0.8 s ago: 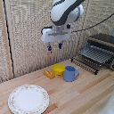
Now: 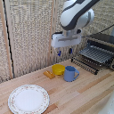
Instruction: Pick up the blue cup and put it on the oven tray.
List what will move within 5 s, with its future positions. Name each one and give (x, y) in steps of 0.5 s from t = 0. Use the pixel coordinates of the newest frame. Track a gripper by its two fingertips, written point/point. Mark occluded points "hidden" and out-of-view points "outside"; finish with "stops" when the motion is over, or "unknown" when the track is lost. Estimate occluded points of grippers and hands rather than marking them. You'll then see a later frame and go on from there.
blue cup: (70, 74) (70, 74) (70, 74) (70, 74) (70, 74) (70, 75) (69, 74) (69, 63) (68, 52) (70, 42) (78, 41)
gripper: (70, 52)/(61, 54) (76, 55)/(67, 57) (79, 60)/(70, 61) (80, 65)/(71, 66) (79, 70)/(70, 71) (75, 72)/(70, 74) (74, 72)/(74, 72) (74, 60)/(74, 61) (70, 51)/(70, 51) (75, 43)/(74, 43) (84, 41)/(83, 41)

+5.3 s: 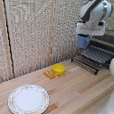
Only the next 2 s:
blue cup: (82, 41) (86, 44) (90, 48) (93, 51) (93, 51)
gripper: (88, 41)/(88, 41) (92, 43)/(92, 43) (96, 47)/(95, 47) (100, 50)/(100, 50) (101, 48)/(99, 48)

